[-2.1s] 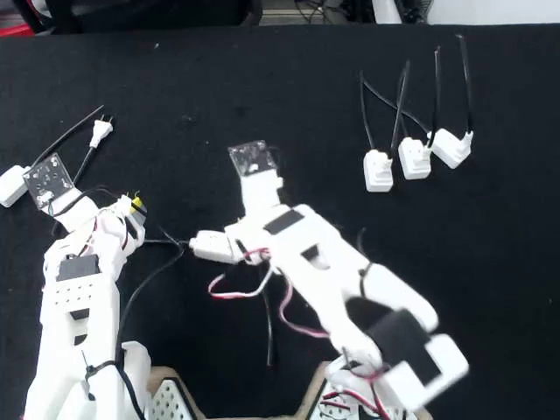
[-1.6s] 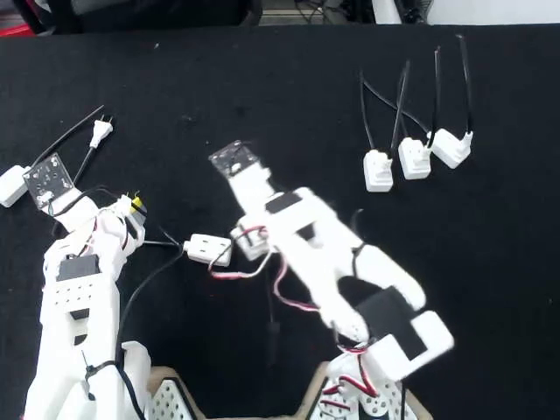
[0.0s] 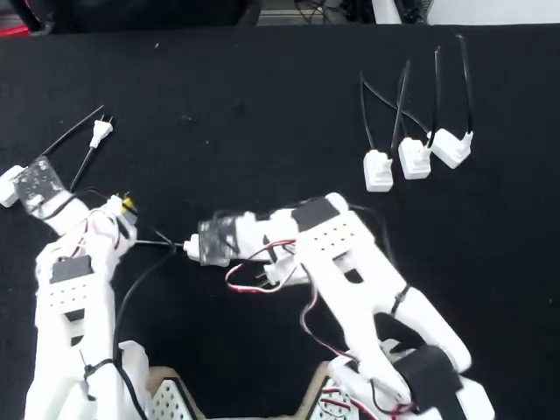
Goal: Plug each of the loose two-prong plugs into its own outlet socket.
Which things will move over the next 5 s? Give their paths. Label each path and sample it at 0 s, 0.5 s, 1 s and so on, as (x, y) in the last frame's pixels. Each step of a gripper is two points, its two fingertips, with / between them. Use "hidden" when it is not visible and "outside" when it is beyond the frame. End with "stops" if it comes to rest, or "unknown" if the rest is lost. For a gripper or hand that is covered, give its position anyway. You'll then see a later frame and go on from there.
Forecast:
white two-prong plug with black cord: (278, 272) (273, 274) (264, 271) (266, 245) (268, 218) hidden hidden hidden hidden hidden hidden
left gripper: (130, 204)/(121, 210) (118, 205)/(109, 211) (118, 205)/(109, 211) (125, 204)/(116, 210) (132, 203)/(123, 209) (168, 211)/(156, 215) (189, 204)/(166, 220) (199, 210)/(160, 226) (198, 209)/(157, 225) stops
right gripper: (282, 280)/(279, 263) (277, 282)/(276, 264) (269, 278)/(267, 262) (267, 252)/(271, 237) (265, 227)/(276, 212) (238, 240)/(249, 228) (209, 255)/(220, 243) (201, 260)/(212, 248) (201, 264)/(213, 252) (205, 263)/(217, 251) (205, 262)/(218, 250)

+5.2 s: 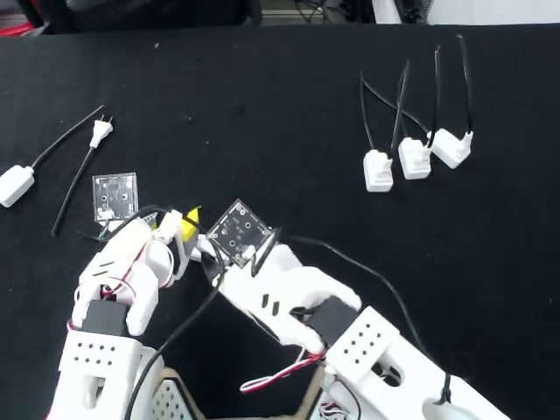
white outlet socket with black cord: (209, 249) (209, 249) (209, 249) (208, 249) (205, 249) (218, 253) stops
white two-prong plug with black cord: hidden hidden (226, 241) (236, 255) hidden hidden hidden (233, 237) (227, 243) stops
left gripper: (199, 207)/(156, 223) (190, 207)/(148, 222) (179, 207)/(139, 221) (164, 212)/(129, 225) (176, 223)/(143, 241) (182, 240)/(147, 255) (142, 242)/(103, 262) (138, 262)/(102, 280) stops
right gripper: (206, 262)/(218, 249) (214, 255)/(227, 243) (223, 252)/(236, 240) (229, 262)/(243, 251) (224, 263)/(238, 252) (230, 250)/(244, 240) (232, 246)/(247, 236) (226, 240)/(243, 232) (220, 246)/(237, 238) stops

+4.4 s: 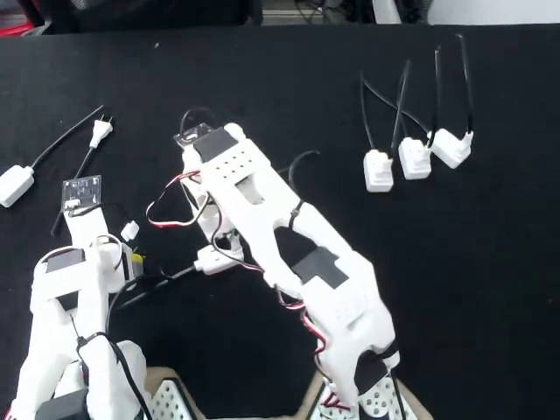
white outlet socket with black cord: (220, 257) (220, 257) (220, 256) (219, 257) (218, 245) (273, 194) (336, 160) (348, 172) stops
white two-prong plug with black cord: (227, 243) (228, 246) (227, 249) hidden hidden hidden (339, 159) (351, 171) hidden hidden (352, 172)
left gripper: (141, 261)/(105, 280) (141, 261)/(105, 280) (136, 261)/(101, 281) (119, 265)/(86, 287) (110, 267)/(79, 291) (110, 267)/(79, 291) (110, 267)/(79, 291) (110, 267)/(79, 291) (110, 267)/(79, 291) (107, 259)/(75, 283) (91, 236)/(58, 259)
right gripper: (220, 246)/(237, 238) (220, 248)/(238, 240) (214, 241)/(234, 227) (212, 257)/(224, 233) (214, 258)/(220, 231) (266, 201)/(282, 183) (324, 159)/(350, 153) (332, 160)/(362, 157) (324, 125)/(361, 123) (280, 165)/(314, 156) (222, 253)/(247, 235)

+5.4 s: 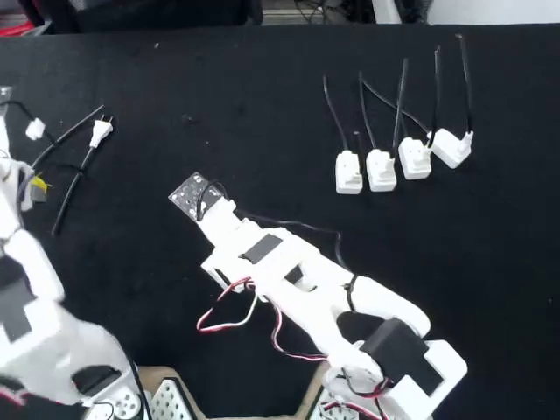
white outlet socket with black cord: (14, 186) (14, 186) (10, 184) hidden hidden (46, 219) (130, 267) (146, 276) (146, 276) (169, 271) (184, 264)
left gripper: (46, 188)/(9, 203) (35, 180)/(2, 186) (32, 182)/(0, 182) (24, 184)/(0, 180) outside (61, 203)/(37, 210) (150, 258)/(121, 260) (162, 249)/(125, 255) (133, 271)/(101, 282) (142, 251)/(113, 261) (156, 236)/(129, 248)
right gripper: (213, 272)/(233, 256) (213, 272)/(233, 256) (213, 272)/(233, 256) (213, 272)/(233, 256) (213, 270)/(235, 254) (238, 237)/(259, 225) (243, 230)/(263, 219) stops

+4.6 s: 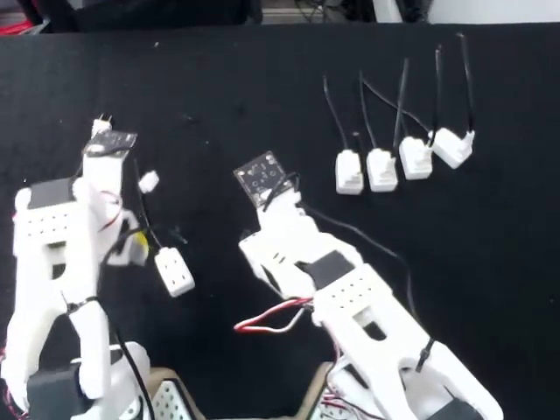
white outlet socket with black cord: (174, 270) (186, 262) (198, 254) stops
white two-prong plug with black cord: (101, 132) (101, 132) (101, 132) (101, 132) (101, 132) (101, 132) hidden hidden (115, 150) (185, 189) (255, 228)
left gripper: (144, 247)/(115, 257) (159, 234)/(132, 246) (173, 220)/(149, 234) (119, 156)/(93, 168) (112, 135)/(89, 141) (109, 128)/(90, 132) (101, 126)/(88, 129) (98, 125)/(85, 130) (119, 135)/(101, 143) (152, 163)/(134, 174) (186, 190)/(166, 205)
right gripper: (244, 233)/(264, 221) (248, 231)/(268, 220) (251, 229)/(272, 218) (251, 229)/(272, 218) (251, 229)/(272, 218) (251, 229)/(272, 218) (251, 229)/(272, 218) (251, 229)/(272, 218) (256, 230)/(277, 219) (278, 235)/(301, 226) (301, 240)/(325, 232)

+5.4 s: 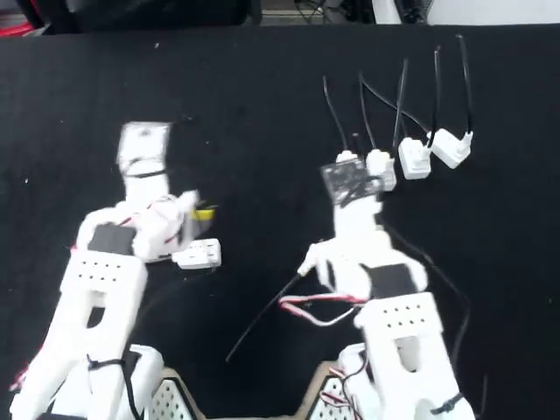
white two-prong plug with black cord: (311, 260) (311, 260) (311, 260) (309, 257) (306, 253) (302, 252) (297, 262) (290, 269) (283, 259) (278, 248) (275, 254)
left gripper: (213, 213)/(193, 229) (204, 218)/(185, 237) (195, 223)/(178, 244) (192, 225)/(175, 247) (192, 225)/(175, 247) (192, 226)/(176, 248) (193, 230)/(179, 256) (205, 237)/(191, 264) (213, 241)/(198, 268) stops
right gripper: (318, 244)/(345, 237) (309, 247)/(337, 243) (300, 249)/(329, 249) (296, 251)/(322, 249) (295, 253)/(316, 246) (294, 256)/(310, 245) (289, 266)/(304, 254) (282, 273)/(297, 261) (276, 265)/(290, 252) (274, 256)/(287, 243) (273, 262)/(285, 248)

